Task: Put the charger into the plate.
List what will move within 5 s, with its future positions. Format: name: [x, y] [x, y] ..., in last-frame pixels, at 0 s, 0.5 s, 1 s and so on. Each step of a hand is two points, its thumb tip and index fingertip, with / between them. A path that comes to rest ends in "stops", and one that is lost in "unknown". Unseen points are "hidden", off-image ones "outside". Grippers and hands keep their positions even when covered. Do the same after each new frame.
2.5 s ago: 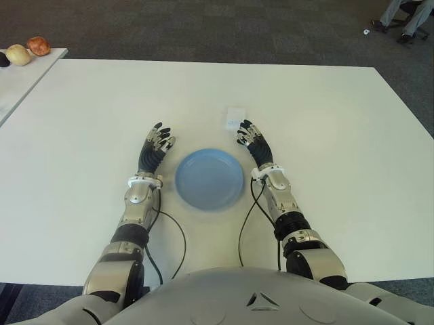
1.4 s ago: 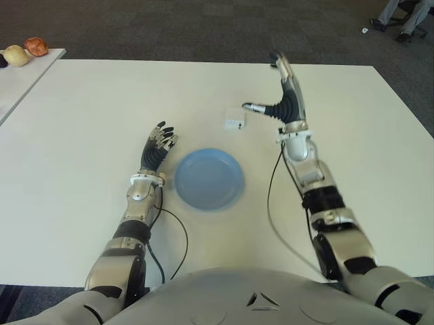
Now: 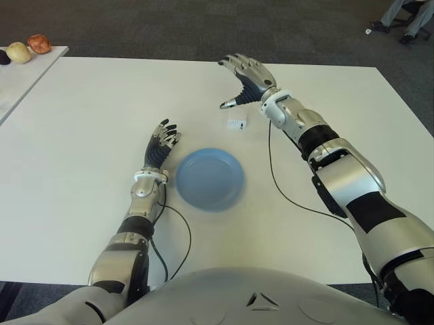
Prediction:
white charger: [235, 118] [235, 118] [235, 118] [235, 118] [235, 118] [235, 118] [237, 120] [242, 122] [256, 127] [261, 137] [268, 152]
right robot hand: [220, 107]/[218, 62] [224, 126]/[221, 89] [225, 139]/[223, 108] [224, 140]/[224, 110] [224, 141]/[224, 112] [228, 144]/[226, 117] [232, 144]/[229, 119] [240, 142]/[236, 119] [258, 144]/[251, 125] [270, 157]/[257, 138] [283, 177]/[265, 153]

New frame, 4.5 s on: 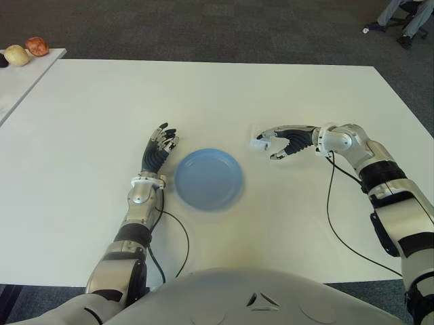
white charger: [261, 137] [268, 152] [267, 157] [265, 161] stops
right robot hand: [270, 157]/[257, 138] [283, 177]/[265, 153] [281, 175]/[265, 148] [279, 173]/[264, 143] [270, 159]/[263, 124] [265, 139]/[265, 107] [260, 140]/[263, 110] [255, 145]/[259, 119] [255, 154]/[259, 130] [258, 162]/[262, 139] [260, 166]/[265, 144]

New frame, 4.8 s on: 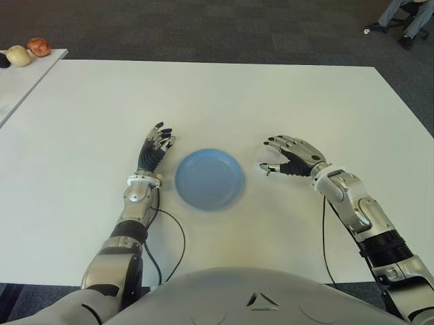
right robot hand: [259, 165]/[264, 143] [262, 167]/[267, 146] [263, 165]/[268, 144] [260, 159]/[266, 139] [258, 157]/[264, 138] [255, 157]/[262, 138] [253, 156]/[260, 138] [255, 161]/[261, 142] [257, 165]/[262, 146] [257, 167]/[262, 147] [259, 168]/[263, 148]

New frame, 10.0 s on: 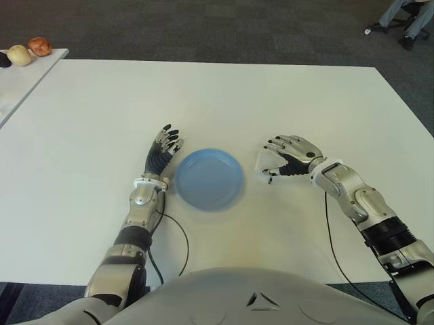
right robot hand: [262, 171]/[264, 147] [262, 172]/[263, 148] [261, 173]/[262, 149] [259, 174]/[261, 151] [257, 175]/[260, 152] [256, 176]/[260, 153] [255, 176]/[259, 153] stops

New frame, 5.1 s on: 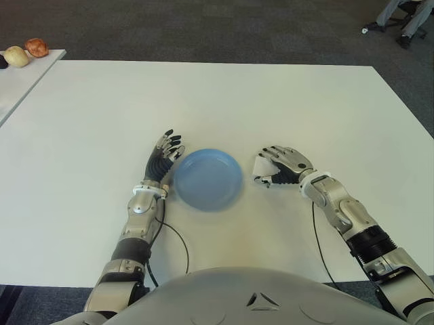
white charger: [266, 171] [266, 173] [266, 175] [266, 174] [267, 174] [268, 174] [268, 173] [264, 154] [249, 125] [232, 129] [213, 149]
left robot hand: [184, 146]/[172, 130] [184, 146]/[173, 130] [184, 147]/[174, 131] [185, 147]/[174, 131] [186, 147]/[175, 131] [187, 146]/[176, 129] [188, 144]/[177, 128] [188, 143]/[177, 126] [189, 141]/[178, 125] [185, 139]/[173, 124] [182, 137]/[169, 123]
right robot hand: [254, 179]/[258, 154] [256, 184]/[258, 156] [256, 188]/[256, 159] [257, 188]/[259, 159] [259, 189]/[261, 159] [259, 189]/[262, 159] [260, 189]/[262, 158] [256, 173]/[259, 139] [240, 149]/[245, 105] [223, 158]/[226, 108] [206, 174]/[206, 128]

